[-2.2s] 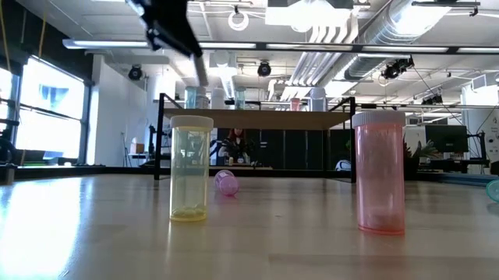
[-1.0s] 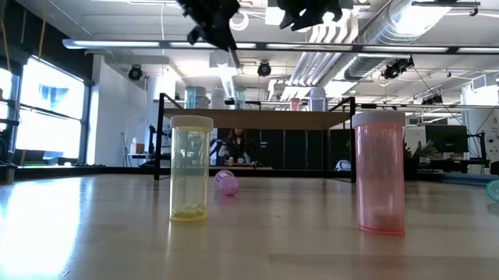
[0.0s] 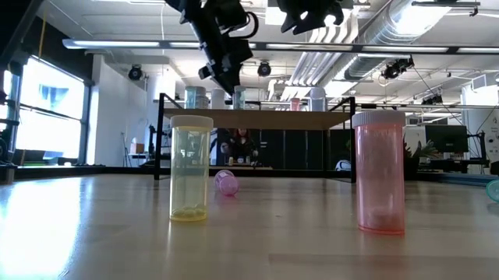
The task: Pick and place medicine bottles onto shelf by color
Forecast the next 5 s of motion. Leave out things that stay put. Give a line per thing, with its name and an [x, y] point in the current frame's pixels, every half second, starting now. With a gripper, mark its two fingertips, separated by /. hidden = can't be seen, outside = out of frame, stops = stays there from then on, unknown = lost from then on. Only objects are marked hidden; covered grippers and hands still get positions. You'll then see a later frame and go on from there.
robot's left gripper: [236, 96]/[238, 96] [234, 99]/[237, 99] [233, 100]/[238, 99] [236, 91]/[244, 90] [231, 71]/[238, 69] [218, 65]/[224, 59] [192, 46]/[195, 34] [175, 32]/[175, 17] [172, 26]/[169, 10] [170, 23]/[167, 7] [170, 23]/[167, 7]
robot's right gripper: [282, 31]/[293, 33] [282, 31]/[292, 33] [282, 31]/[293, 33] [282, 31]/[293, 34] [282, 33]/[292, 35] [297, 28]/[307, 34] [320, 31]/[331, 44] [389, 29]/[402, 42] [479, 28]/outside outside outside

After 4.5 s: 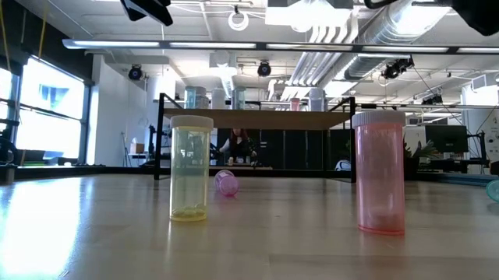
large white bottle: hidden hidden hidden hidden hidden [357, 33] [332, 40] [305, 37] [296, 44] [292, 60] [289, 75]
robot's left gripper: [170, 23]/[167, 7] [170, 23]/[167, 7] [170, 23]/[167, 7] [171, 24]/[168, 8] [171, 24]/[168, 9] [182, 42]/[183, 30] [188, 58]/[193, 50] [208, 54]/[215, 47] [210, 52]/[217, 45] [208, 56]/[214, 50] [208, 56]/[214, 50]
robot's right gripper: outside outside outside outside outside [391, 10]/[404, 23] [332, 29]/[340, 37] [310, 29]/[315, 35] [295, 21]/[300, 26] [297, 45]/[302, 50] [294, 70]/[297, 74]

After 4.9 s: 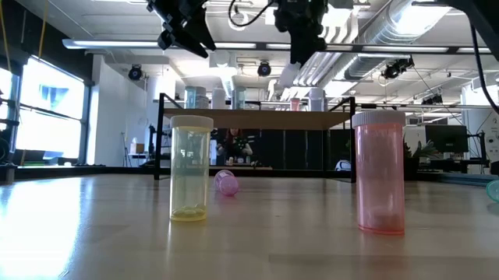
large white bottle: [289, 74] [290, 82] [290, 90] [291, 98] stops
robot's left gripper: [208, 56]/[214, 50] [207, 56]/[214, 51] [207, 57]/[214, 51] [207, 57]/[214, 51] [207, 57]/[214, 51] [207, 57]/[214, 51] [202, 61]/[208, 55] [194, 75]/[199, 68] [188, 91]/[191, 84] [178, 98]/[176, 88] [159, 89]/[151, 73]
robot's right gripper: [294, 65]/[297, 68] [294, 82]/[296, 85] [296, 85]/[298, 88] [295, 88]/[297, 91] [295, 88]/[298, 91] [292, 88]/[295, 92] [289, 78]/[293, 81] [290, 59]/[293, 64] [313, 52]/[317, 59] [339, 50]/[347, 60] [405, 91]/[424, 94]

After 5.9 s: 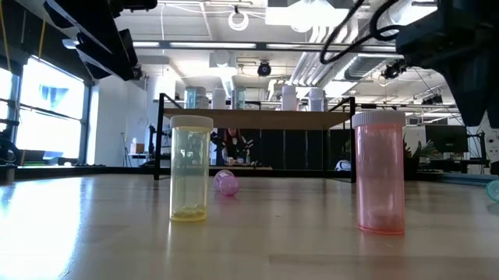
teal pill bottle: [497, 191] [497, 191] [497, 191] [497, 191] [497, 191] [497, 191] [496, 191] [471, 172] [370, 100] [280, 36] [239, 12]
robot's left gripper: [130, 78]/[120, 56] [131, 78]/[123, 56] [132, 79]/[123, 57] [132, 79]/[123, 57] [141, 80]/[136, 61] [144, 81]/[141, 62] [145, 81]/[142, 62] [149, 81]/[146, 64] [162, 70]/[155, 54] [183, 64]/[178, 57] [203, 39]/[201, 40]
robot's right gripper: [473, 128]/[497, 129] [482, 126]/outside outside outside/[492, 129] outside/[475, 149] outside outside [490, 188]/[482, 187] [359, 101]/[359, 103] [268, 39]/[272, 44] [229, 11]/[232, 17]

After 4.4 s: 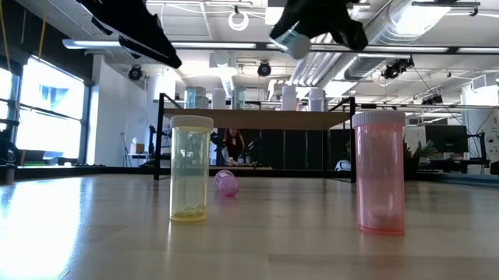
teal pill bottle: [290, 42] [240, 12] [236, 16] [235, 17] [233, 14] [232, 7] [230, 6] [227, 13] [224, 18] [219, 20] [218, 24]
robot's left gripper: [179, 65]/[173, 56] [199, 45]/[197, 44] [210, 16]/[210, 25] [226, 14]/[227, 26] [231, 9]/[231, 23] [235, 3]/[235, 17] [235, 3]/[235, 11] [235, 4]/[235, 11] [227, 11]/[229, 16] [220, 15]/[223, 17] [219, 17]/[223, 16]
robot's right gripper: [277, 43]/[281, 48] [234, 14]/[238, 20] [228, 16]/[231, 22] [230, 22]/[232, 27] [229, 18]/[231, 23] [226, 12]/[228, 16] [226, 8]/[228, 14] [225, 8]/[230, 20] [230, 18]/[236, 33] [235, 27]/[241, 42] [243, 25]/[248, 38]

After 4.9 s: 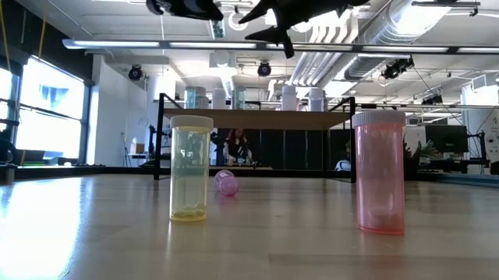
teal pill bottle: [217, 21] [225, 35] [196, 33] [200, 78] [206, 93] [207, 96] stops
robot's left gripper: [217, 17]/[222, 17] [225, 31]/[230, 28] [197, 33]/[201, 29] [202, 73]/[206, 71] [207, 90]/[211, 88] [208, 95]/[212, 94] [206, 95]/[215, 91] [204, 88]/[214, 84] [203, 66]/[212, 60] [184, 32]/[189, 19] [175, 54]/[175, 35]
robot's right gripper: [240, 25]/[245, 38] [254, 17]/[259, 29] [257, 22]/[262, 33] [264, 22]/[269, 33] [268, 21]/[273, 31] [269, 24]/[275, 34] [270, 31]/[276, 40] [271, 17]/[276, 28] [269, 12]/[274, 24] [263, 1]/[268, 18] outside/[255, 16]

